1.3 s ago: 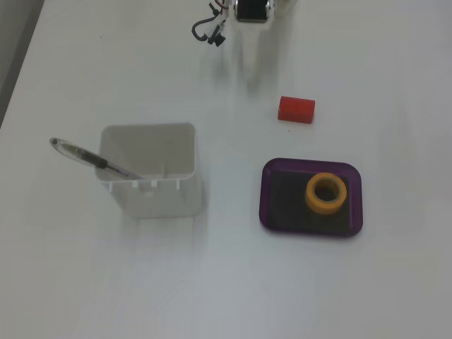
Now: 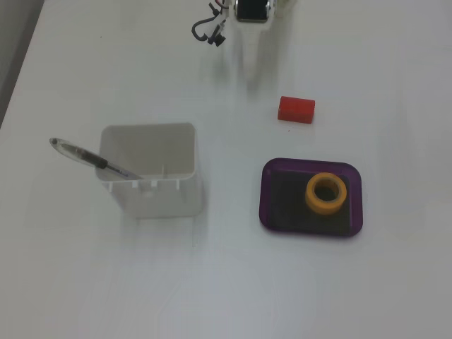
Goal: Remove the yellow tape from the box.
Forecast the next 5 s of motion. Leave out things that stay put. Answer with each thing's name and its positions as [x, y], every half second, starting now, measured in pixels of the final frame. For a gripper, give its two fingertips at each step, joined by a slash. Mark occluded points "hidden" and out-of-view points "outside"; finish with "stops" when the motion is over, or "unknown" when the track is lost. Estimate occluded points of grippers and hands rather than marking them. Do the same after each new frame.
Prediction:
yellow tape roll: [326, 194] [326, 194] [326, 194] [325, 192] [323, 190] [312, 183] [336, 177] [258, 142] [254, 125] [250, 107] [248, 105]
gripper: [250, 76]/[250, 76] [256, 56]/[256, 56] [300, 110]/[313, 122] [308, 163]/[320, 176] [303, 168]/[314, 181] [305, 173]/[306, 174] [330, 168]/[330, 168] [269, 138]/[269, 138] [261, 96]/[261, 96] [247, 92]/[247, 92] [249, 98]/[249, 101]

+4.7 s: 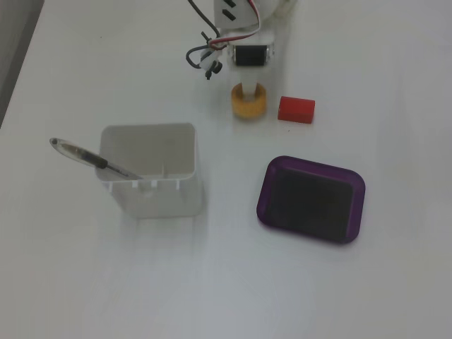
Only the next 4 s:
gripper: [248, 94]/[248, 94] [249, 98]/[249, 108] [247, 62]/[247, 71] [250, 55]/[251, 58] [252, 65]/[251, 68] stops

